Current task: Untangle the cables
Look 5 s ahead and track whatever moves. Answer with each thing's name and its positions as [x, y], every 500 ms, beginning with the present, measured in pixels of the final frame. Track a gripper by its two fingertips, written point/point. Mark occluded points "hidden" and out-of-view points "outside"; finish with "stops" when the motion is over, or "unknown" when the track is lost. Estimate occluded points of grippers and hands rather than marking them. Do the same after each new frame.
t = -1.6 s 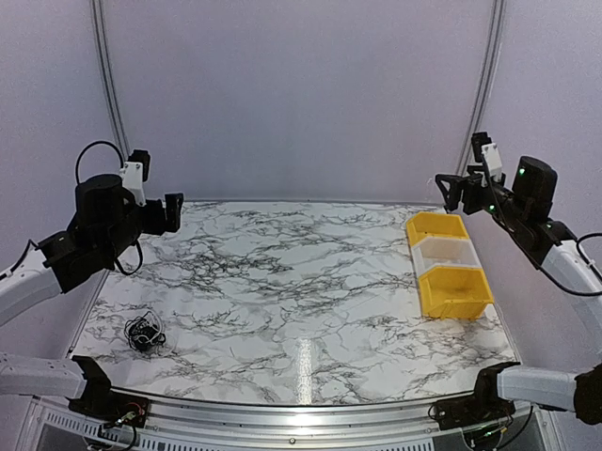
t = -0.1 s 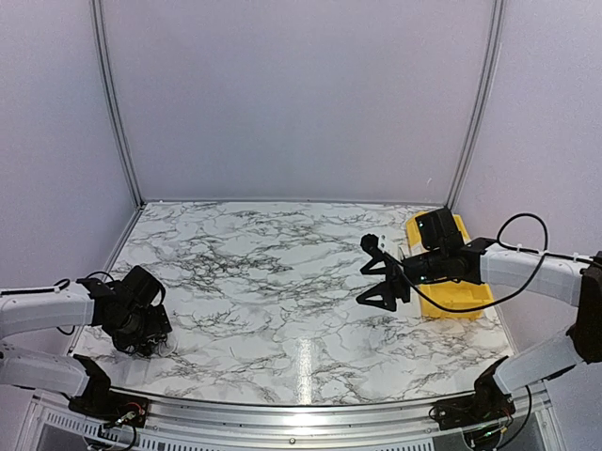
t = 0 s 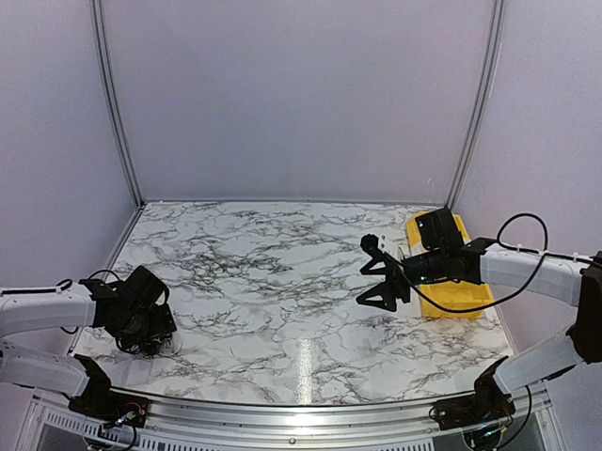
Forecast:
tangled cable bundle: [150, 340] [198, 339] [246, 337] [246, 337] [246, 337] [246, 337] [246, 337] [239, 319] [246, 287] [245, 285] [233, 292]
thin white cable: [156, 340] [202, 339] [249, 337] [249, 337] [249, 337] [249, 336] [249, 335] [240, 307] [244, 279] [242, 279] [253, 228]
short thin black cable: [150, 340] [198, 339] [246, 337] [246, 337] [246, 337] [246, 337] [246, 337] [239, 319] [248, 287] [248, 285] [236, 292]
long thin black cable: [150, 340] [198, 339] [246, 337] [246, 337] [246, 337] [246, 337] [246, 337] [239, 319] [246, 287] [245, 285] [233, 292]
robot's left gripper: [139, 337]/[172, 325] [240, 299]/[272, 290] [206, 300]/[236, 297] [202, 320]/[231, 318] [207, 321]/[234, 317] [205, 326]/[232, 321] [204, 326]/[230, 321] [174, 277]/[194, 275] [198, 279]/[222, 285] [207, 274]/[235, 274] [204, 287]/[234, 285]
robot's right gripper: [357, 301]/[361, 272] [352, 299]/[357, 274] [296, 315]/[296, 301] [273, 337]/[270, 322] [272, 339]/[269, 326] [267, 338]/[264, 330] [260, 332]/[260, 332] [239, 275]/[239, 275] [243, 245]/[243, 244] [237, 257]/[237, 257] [218, 221]/[218, 221]

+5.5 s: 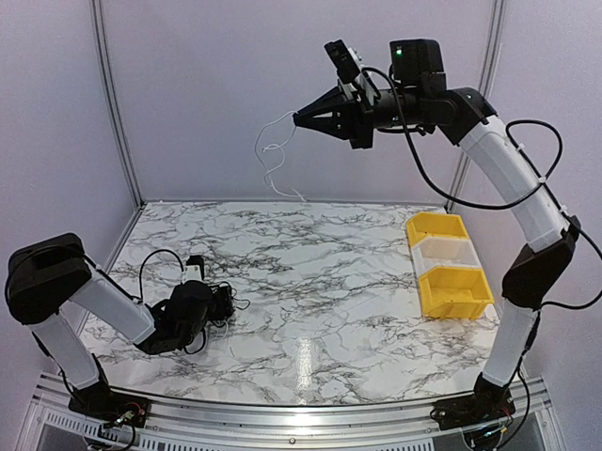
thin white cable: [276, 157] [333, 159] [395, 181] [434, 205] [435, 225] [435, 231] [435, 232] [435, 233] hidden hidden hidden
robot's left gripper: [201, 290]/[230, 288] [202, 260]/[232, 257] [220, 205]/[257, 204] [234, 220]/[268, 225] [231, 229]/[264, 234] [232, 229]/[265, 235] [231, 229]/[264, 234] [228, 230]/[260, 235] [200, 267]/[234, 269] [179, 292]/[212, 291] [175, 291]/[207, 287]
robot's right gripper: [295, 120]/[295, 120] [342, 138]/[342, 138] [410, 161]/[410, 161] [439, 181]/[439, 181] [440, 211]/[440, 211] [442, 215]/[442, 215] [442, 214]/[449, 212] [439, 219]/[445, 218] [340, 246]/[342, 240] [254, 298]/[256, 284] [244, 299]/[245, 292]

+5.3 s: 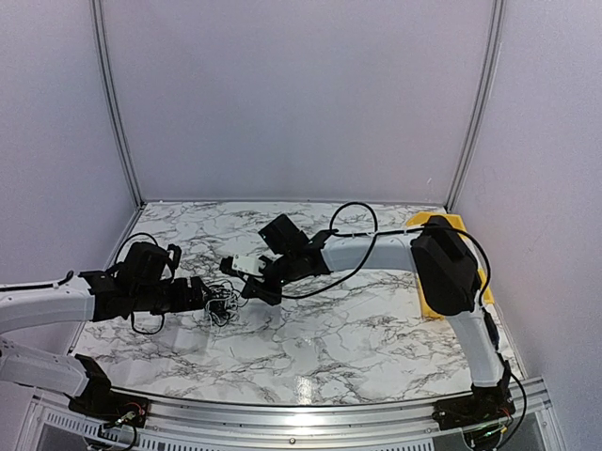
tangled cable bundle: [222, 303] [222, 303] [221, 303] [217, 300] [213, 297] [212, 295] [214, 293] stops
short thin black cable: [225, 302] [225, 299] [224, 299] [215, 234] [235, 197] [267, 184] [299, 181] [331, 177] [367, 194] [410, 192] [437, 206]
long thin black cable: [222, 303] [222, 303] [221, 303] [217, 300] [213, 297] [212, 295] [216, 292] [219, 289] stops
robot's left gripper: [181, 298]/[211, 293] [194, 291]/[219, 285] [211, 297]/[235, 289] [210, 296]/[231, 286] [208, 296]/[228, 286] [205, 297]/[226, 287] [204, 295]/[225, 286] [192, 275]/[220, 269] [193, 212]/[226, 211] [188, 236]/[220, 240] [187, 236]/[217, 239]
robot's right gripper: [244, 295]/[244, 295] [238, 281]/[238, 281] [236, 280]/[237, 280] [222, 189]/[223, 189] [258, 145]/[258, 145] [341, 80]/[342, 80] [393, 43]/[393, 43] [373, 108]/[373, 108] [388, 140]/[388, 140] [442, 136]/[443, 136] [474, 141]/[474, 141]

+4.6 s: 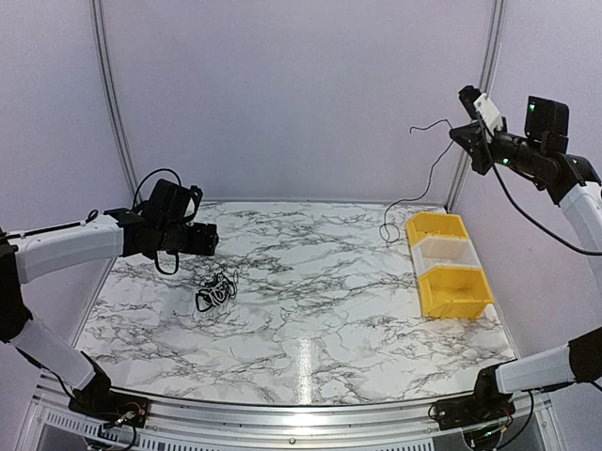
short thin black cable: [420, 183] [441, 212] [455, 231] [458, 242] [448, 253] [446, 256] [448, 256] [448, 256] [448, 256] hidden [448, 256]
robot's left gripper: [187, 237]/[218, 240] [187, 236]/[218, 238] [189, 231]/[219, 231] [189, 228]/[218, 227] [189, 228]/[218, 227] [192, 230]/[220, 229] [194, 238]/[223, 237] [198, 266]/[225, 263] [202, 282]/[229, 278] [205, 283]/[228, 277] [206, 286]/[228, 280]
robot's right gripper: [451, 133]/[451, 133] [476, 151]/[476, 151] [497, 194]/[497, 194] [482, 223]/[482, 223] [466, 251]/[466, 251] [462, 254]/[469, 251] [431, 227]/[439, 220] [345, 242]/[348, 236] [261, 272]/[266, 263] [242, 285]/[247, 278] [233, 288]/[237, 282]

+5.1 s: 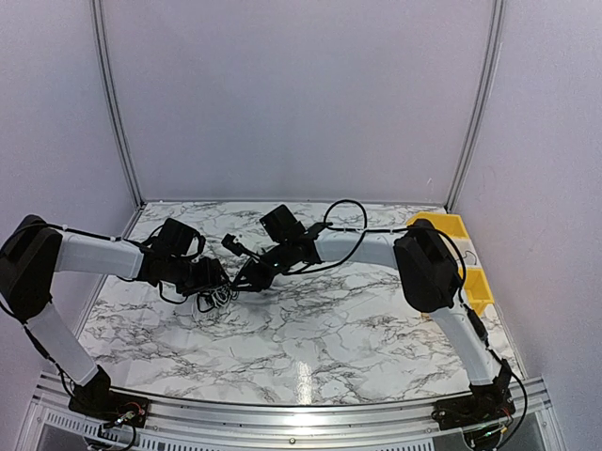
tangled cable bundle: [216, 293] [217, 293] [217, 293] [217, 293] [217, 293] [218, 293] [220, 291] [224, 286] [219, 281] [216, 279] [214, 280]
long thin black cable: [221, 290] [223, 290] [223, 290] [223, 290] [223, 290] [223, 290] [227, 279] [236, 250] [277, 199] [369, 156] [417, 141]
robot's right gripper: [233, 289]/[237, 283] [242, 286]/[247, 281] [244, 279]/[249, 275] [237, 277]/[245, 271] [240, 283]/[243, 282] [240, 283]/[240, 283] [234, 258]/[234, 258] [234, 187]/[234, 187] [304, 115]/[304, 114] [407, 47]/[407, 47] [448, 50]/[448, 50]

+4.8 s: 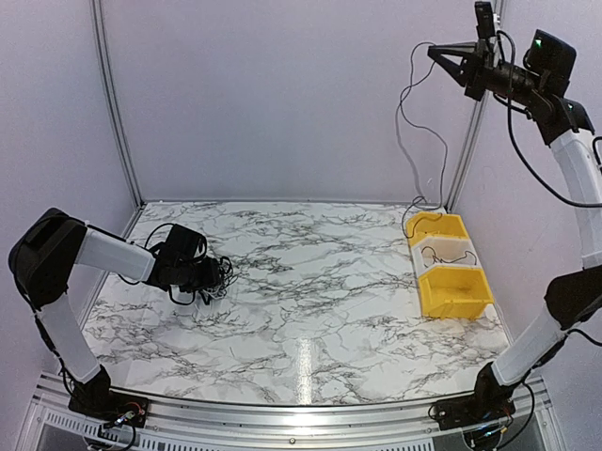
tangled cable bundle: [215, 279] [212, 282] [215, 278] [215, 279] [217, 278] [218, 278] [218, 278] [219, 277] [222, 284] [224, 290] [224, 292]
long thin black cable: [420, 153] [412, 128] [451, 173] [454, 192] [446, 215] [437, 227] [437, 231] [437, 231] hidden hidden hidden
robot's left gripper: [205, 281]/[222, 276] [195, 285]/[216, 280] [195, 278]/[219, 274] [195, 280]/[219, 276] [195, 280]/[219, 277] [198, 274]/[222, 272] [198, 275]/[222, 273] [207, 270]/[229, 269] [213, 277]/[233, 277] [219, 276]/[236, 276] [221, 278]/[237, 277]
robot's right gripper: [429, 51]/[429, 51] [453, 77]/[454, 76] [468, 112]/[468, 112] [476, 141]/[476, 141] [466, 182]/[466, 182] [452, 209]/[452, 209] [445, 210]/[457, 207] [369, 207]/[377, 200] [259, 255]/[263, 242] [244, 273]/[246, 261] [239, 273]/[239, 267]

